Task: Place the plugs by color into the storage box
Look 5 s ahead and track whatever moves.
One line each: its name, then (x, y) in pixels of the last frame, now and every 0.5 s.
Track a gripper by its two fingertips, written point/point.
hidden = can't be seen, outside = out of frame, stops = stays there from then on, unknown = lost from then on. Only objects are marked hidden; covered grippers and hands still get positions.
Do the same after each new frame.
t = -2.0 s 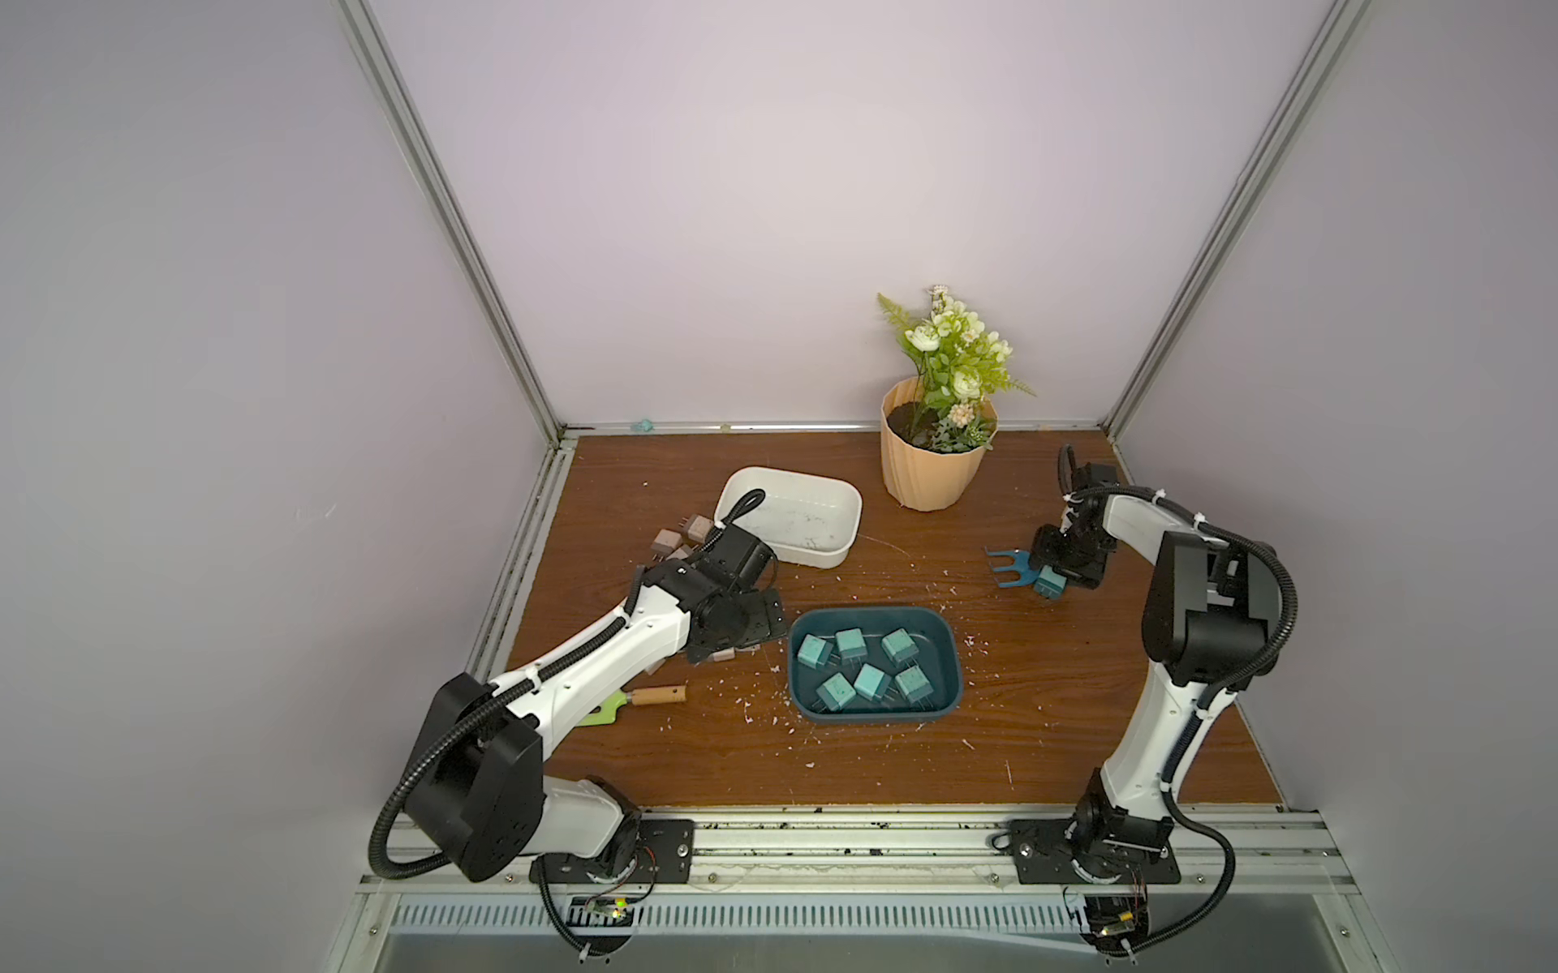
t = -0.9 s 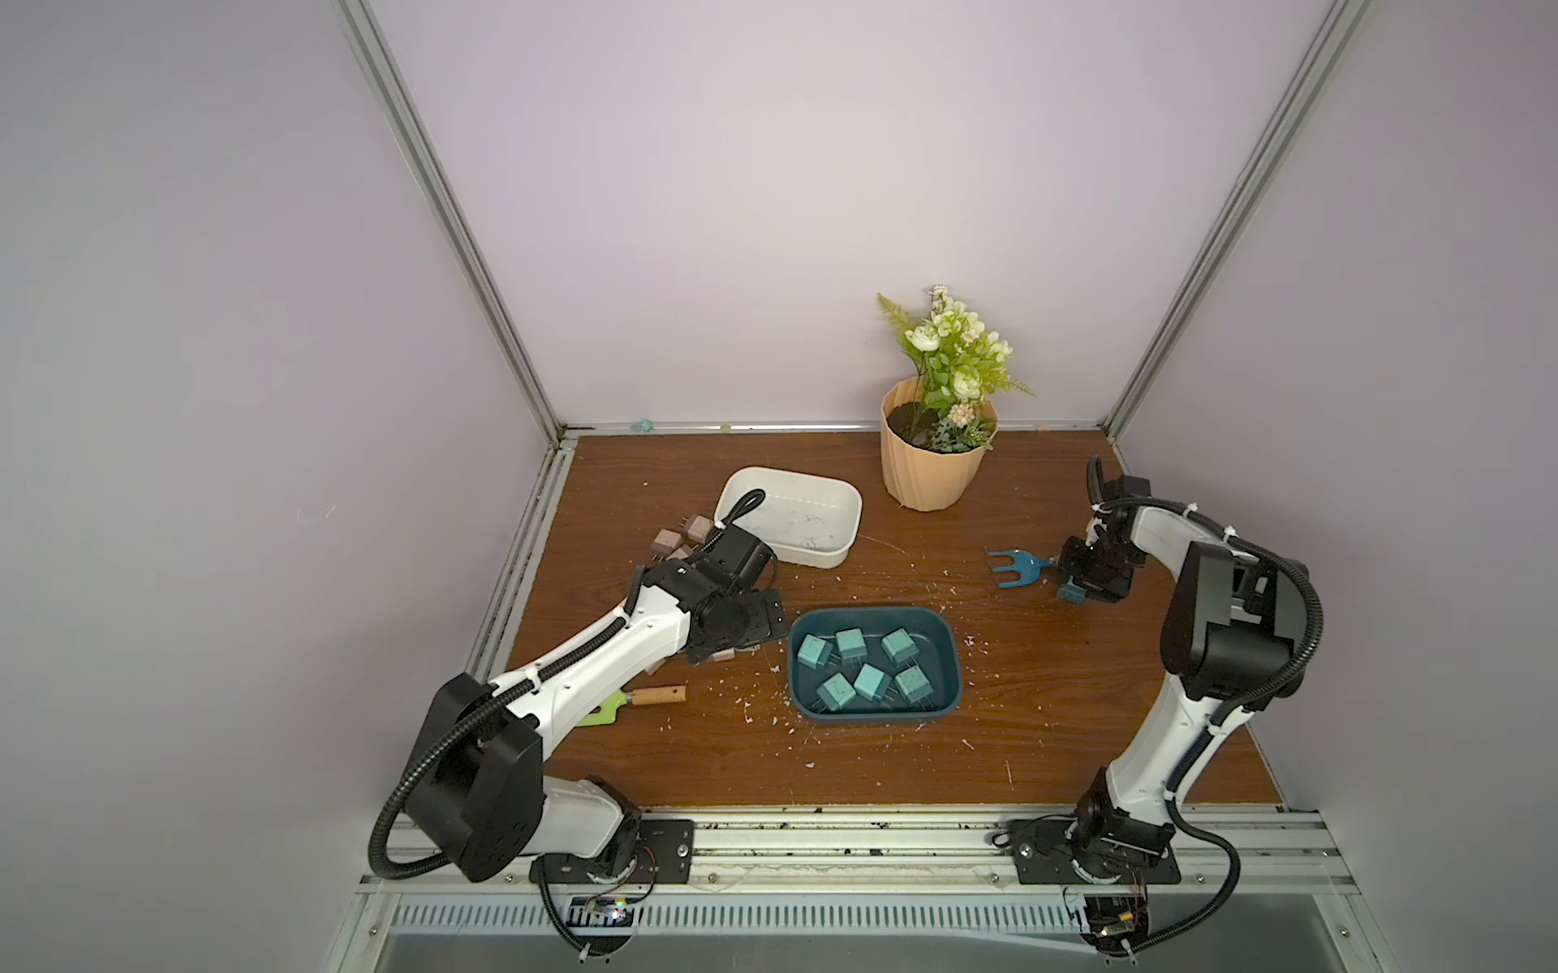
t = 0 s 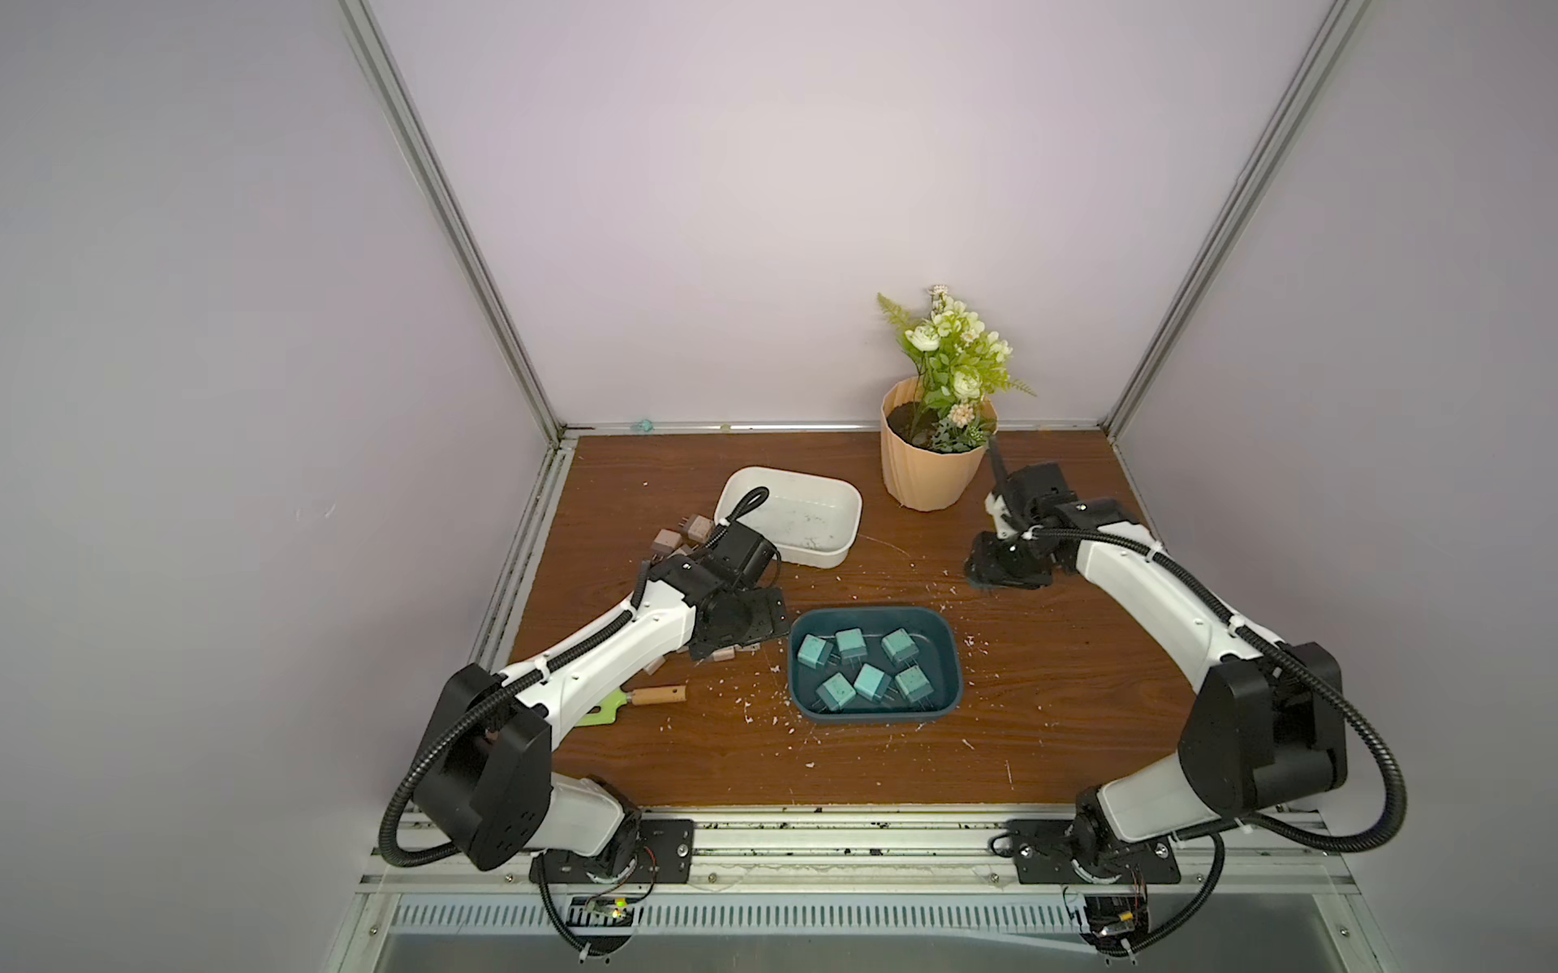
teal plug: (983, 579) hidden hidden hidden (925, 664) (982, 658) (1009, 657) (1010, 657) (1013, 658) (1029, 662) (1036, 665)
teal storage box: (874, 664) (874, 664) (874, 664) (874, 664) (905, 657) (974, 643) (988, 642) (988, 642) (992, 645) (1008, 659) (1016, 665)
white storage box: (789, 516) (789, 516) (789, 516) (789, 516) (789, 516) (789, 516) (789, 516) (781, 516) (813, 540) (834, 575) (843, 591)
robot's left gripper: (722, 641)/(779, 622) (719, 646)/(776, 627) (714, 651)/(771, 632) (706, 650)/(764, 629) (703, 651)/(762, 630) (701, 651)/(759, 631) (660, 636)/(715, 605) (641, 633)/(695, 600) (644, 637)/(698, 605) (650, 633)/(704, 605) (676, 617)/(731, 595)
robot's right gripper: (968, 571)/(992, 575) (890, 664)/(915, 660) (883, 680)/(916, 674) (874, 611)/(921, 603) (935, 643)/(984, 640) (1048, 632)/(1102, 647) (988, 532)/(1039, 545) (827, 523)/(863, 526) (870, 569)/(895, 568) (894, 610)/(919, 605) (911, 634)/(937, 626)

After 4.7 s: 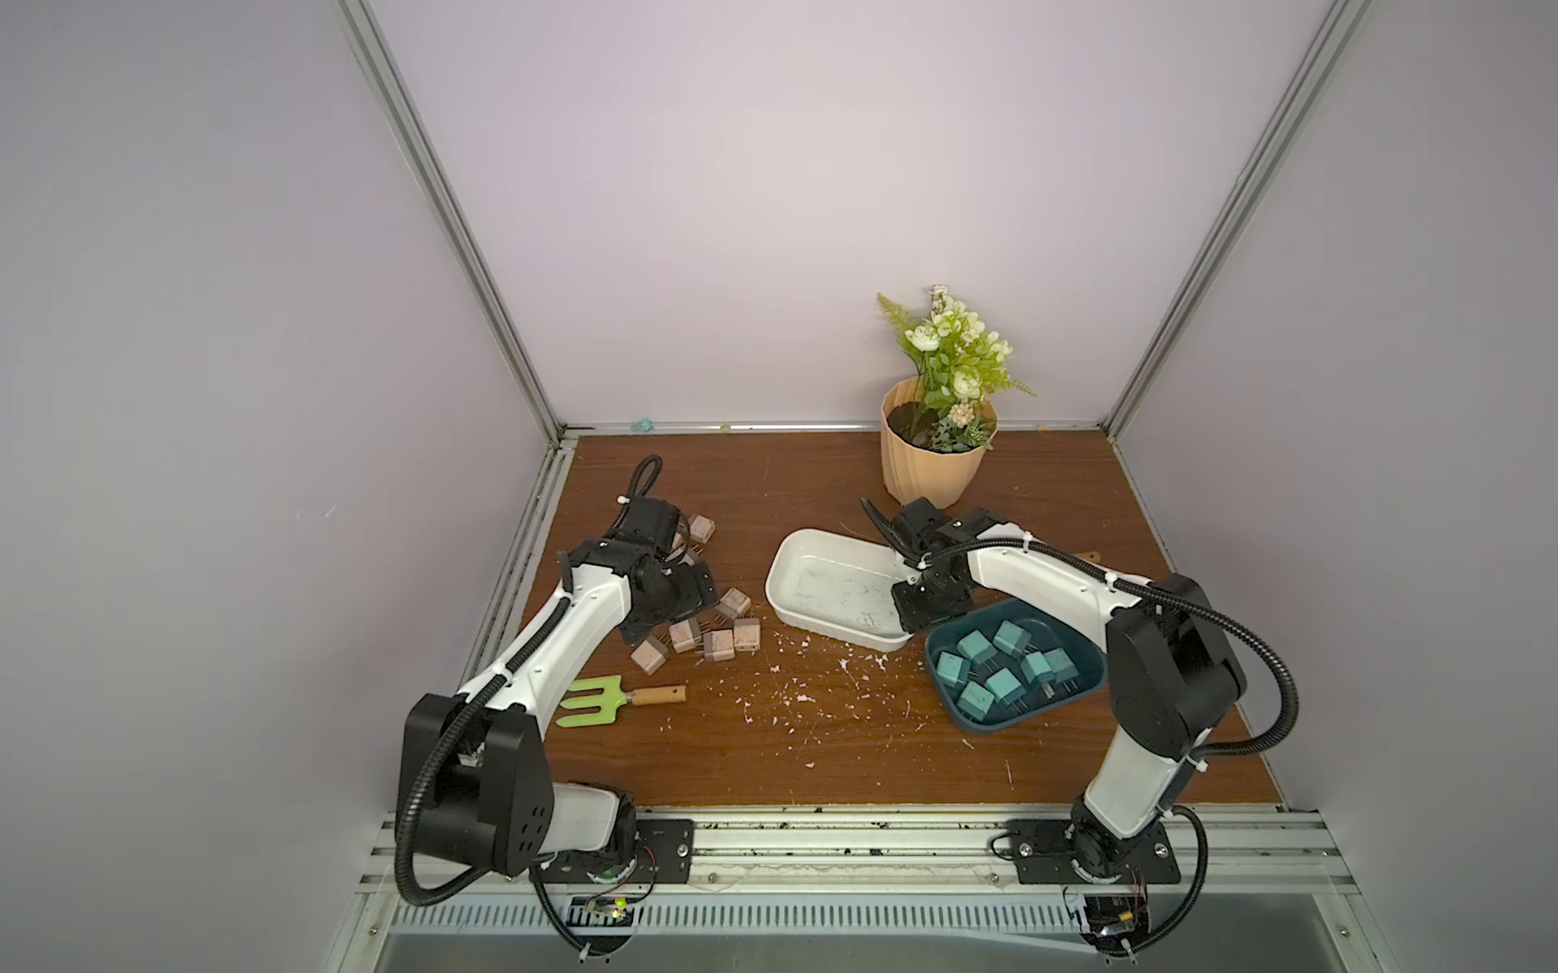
robot's left gripper: (655, 624)/(711, 598) (680, 619)/(736, 598) (689, 613)/(743, 590) (666, 616)/(717, 582) (661, 640)/(713, 607) (675, 666)/(729, 635) (624, 636)/(677, 600) (608, 638)/(663, 606) (612, 654)/(667, 621) stops
robot's right gripper: (904, 627)/(927, 620) (901, 640)/(941, 628) (844, 626)/(884, 604) (822, 659)/(845, 642) (804, 635)/(816, 633) (772, 609)/(807, 608) (731, 640)/(772, 626) (719, 640)/(752, 631) (734, 632)/(766, 624) (732, 609)/(772, 598) (733, 620)/(765, 606)

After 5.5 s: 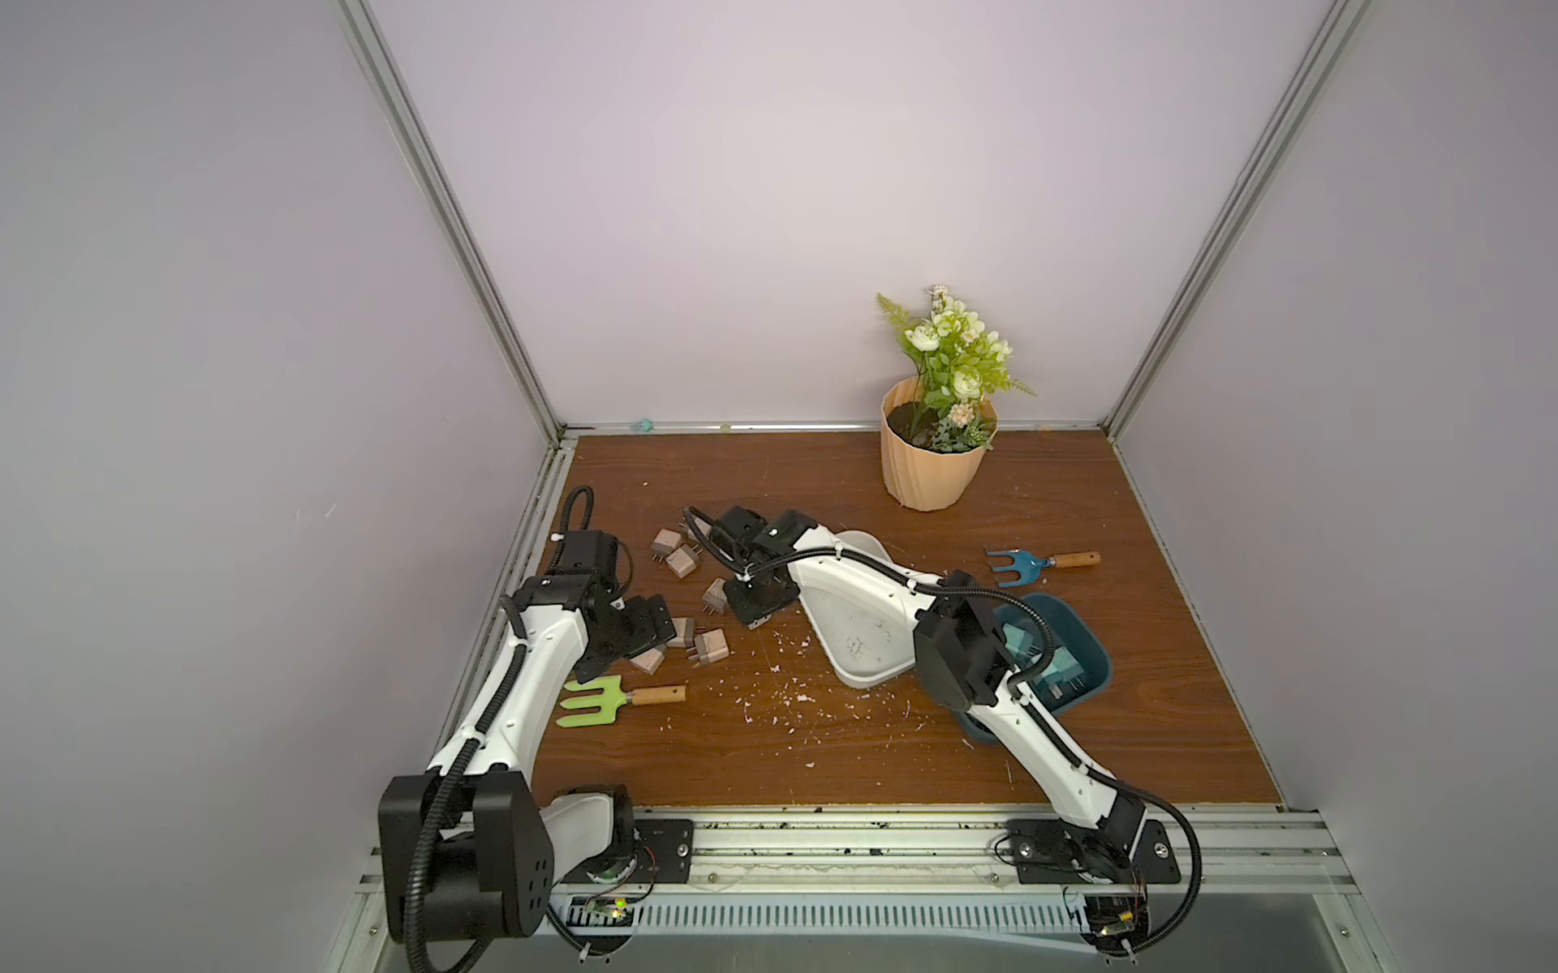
pink plug: (757, 613) (787, 602) (817, 591) (833, 586) (833, 586) hidden hidden (828, 581) stops
robot's right gripper: (742, 611)/(765, 601) (823, 506)/(847, 502) (825, 575)/(848, 570) (812, 588)/(846, 579) (757, 584)/(805, 564) (700, 645)/(741, 622) (687, 642)/(717, 626) (688, 649)/(719, 631) (672, 638)/(704, 618) (694, 670)/(725, 647) (691, 668)/(728, 631)

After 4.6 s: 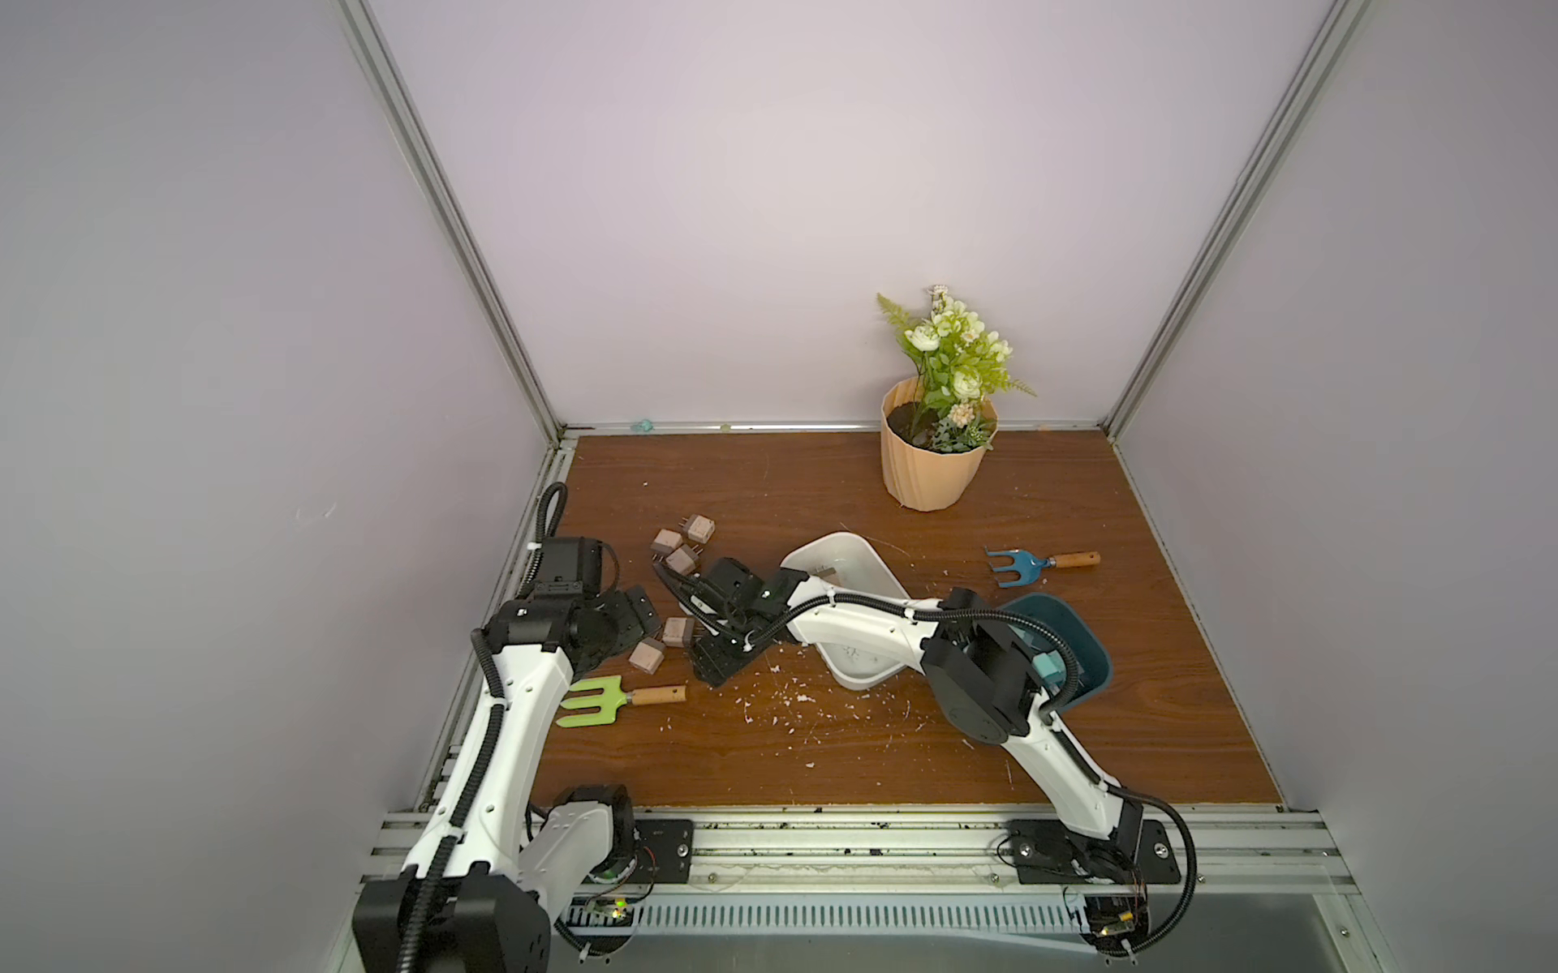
robot's right gripper: (698, 675)/(729, 651) (684, 657)/(721, 619) (697, 667)/(721, 637) (715, 650)/(732, 631) (787, 554)/(809, 542) (848, 602)/(869, 593) (840, 611)/(868, 599) (754, 574)/(798, 551) (709, 613)/(749, 590) (713, 604)/(754, 583) (741, 590)/(784, 570)

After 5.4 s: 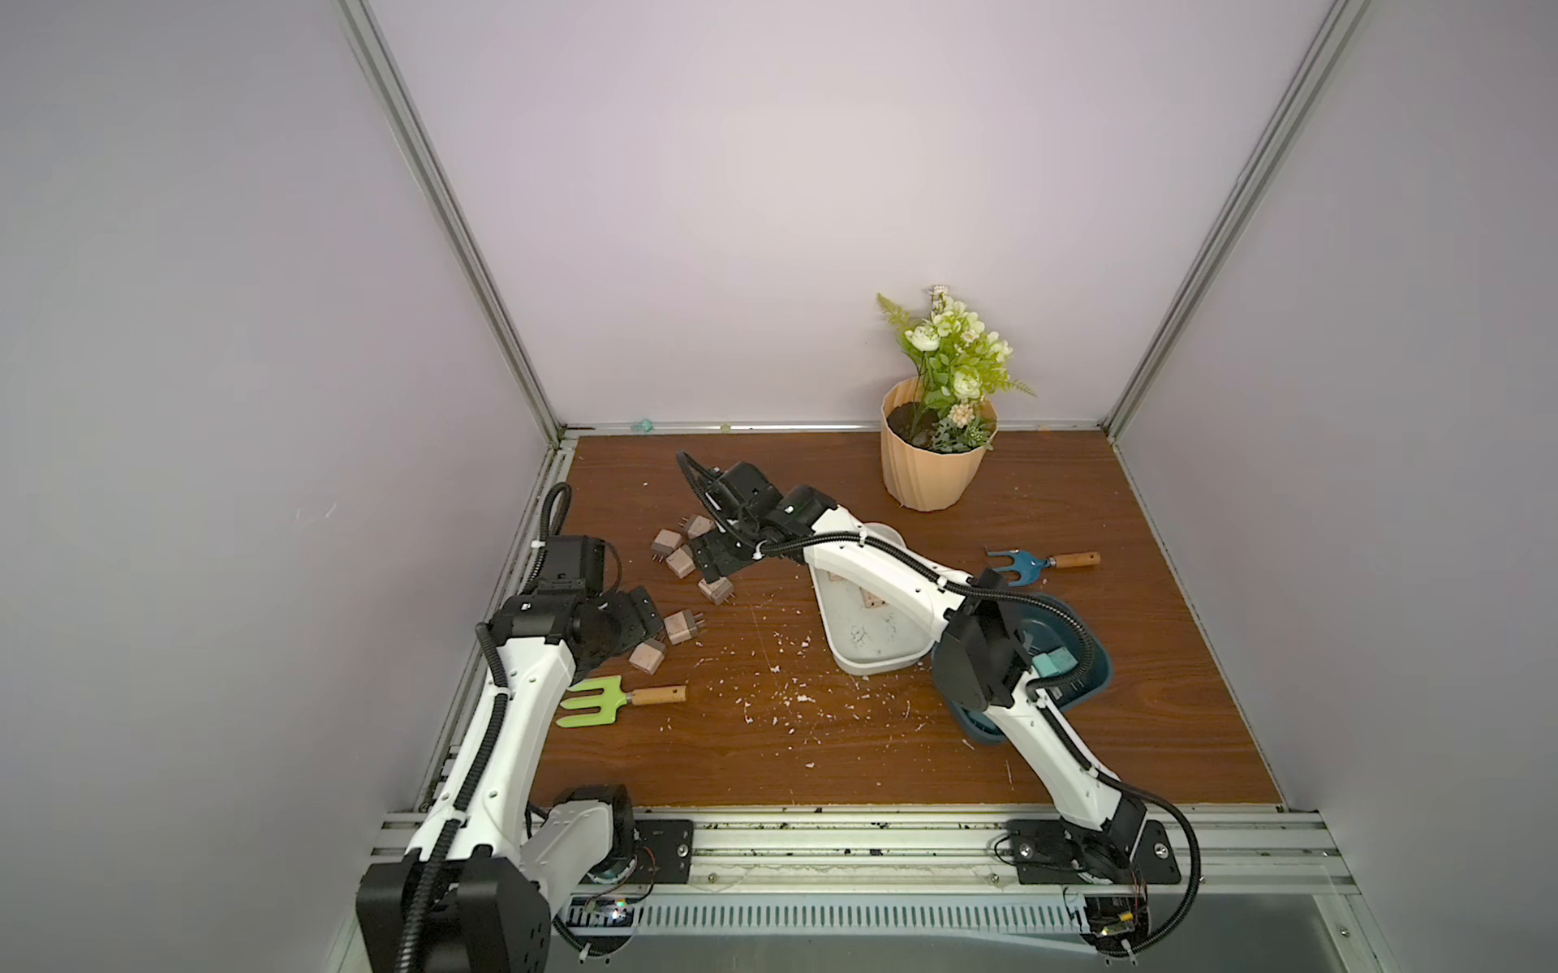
pink plug: (716, 586) hidden hidden hidden hidden hidden (872, 625) stops
pink plug: (648, 657) (648, 657) (648, 657) (648, 657) (648, 657) (648, 657) (648, 657) (648, 657) (648, 657) (680, 657) (684, 657)
robot's left gripper: (594, 656)/(650, 618) (593, 658)/(649, 620) (594, 659)/(649, 622) (593, 659)/(649, 622) (594, 658)/(650, 621) (595, 660)/(651, 623) (601, 667)/(656, 629) (615, 656)/(671, 628) (632, 636)/(684, 613) (675, 649)/(722, 621) (663, 649)/(710, 628)
robot's right gripper: (696, 562)/(739, 541) (701, 610)/(737, 583) (701, 597)/(726, 579) (719, 584)/(740, 571) (814, 555)/(839, 546) (858, 620)/(883, 612) (841, 620)/(886, 605) (830, 596)/(877, 583) (828, 609)/(875, 595) stops

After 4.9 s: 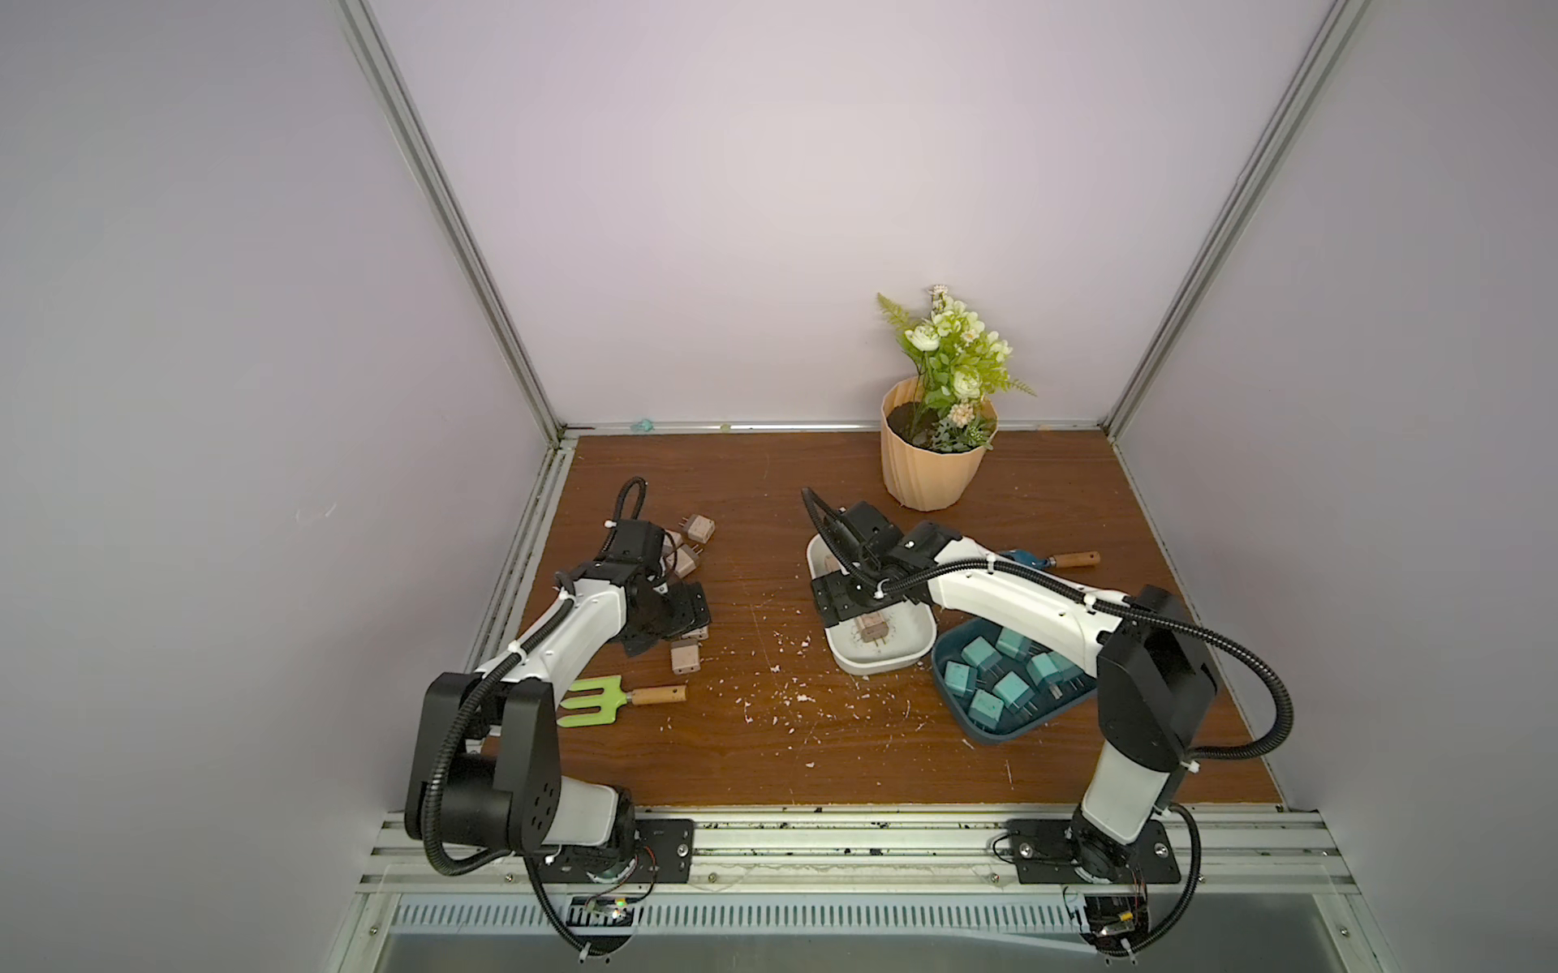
white storage box: (872, 598) (872, 598) (872, 598) (844, 603) (830, 606) stops
pink plug: (837, 569) (837, 569) hidden hidden hidden hidden hidden hidden (806, 572) stops
pink plug: (872, 625) (872, 625) (872, 625) (850, 628) stops
pink plug: (684, 657) hidden (674, 667) (669, 655) (702, 638) (755, 620) (808, 603) stops
robot's left gripper: (662, 639)/(709, 617) (664, 680)/(704, 666) (667, 659)/(697, 650) (661, 660)/(686, 652) (687, 614)/(713, 606) (810, 577)/(835, 575) (806, 607)/(834, 607) (781, 546)/(831, 543) (677, 575)/(737, 582) (669, 626)/(726, 628) (670, 635)/(716, 631)
robot's right gripper: (819, 607)/(865, 591) (825, 608)/(871, 593) (813, 621)/(857, 607) (751, 628)/(793, 609) (789, 600)/(834, 584) (873, 594)/(922, 586) (881, 595)/(929, 588) (877, 592)/(925, 586) (865, 590)/(912, 586) (863, 604)/(909, 600) (870, 606)/(917, 603)

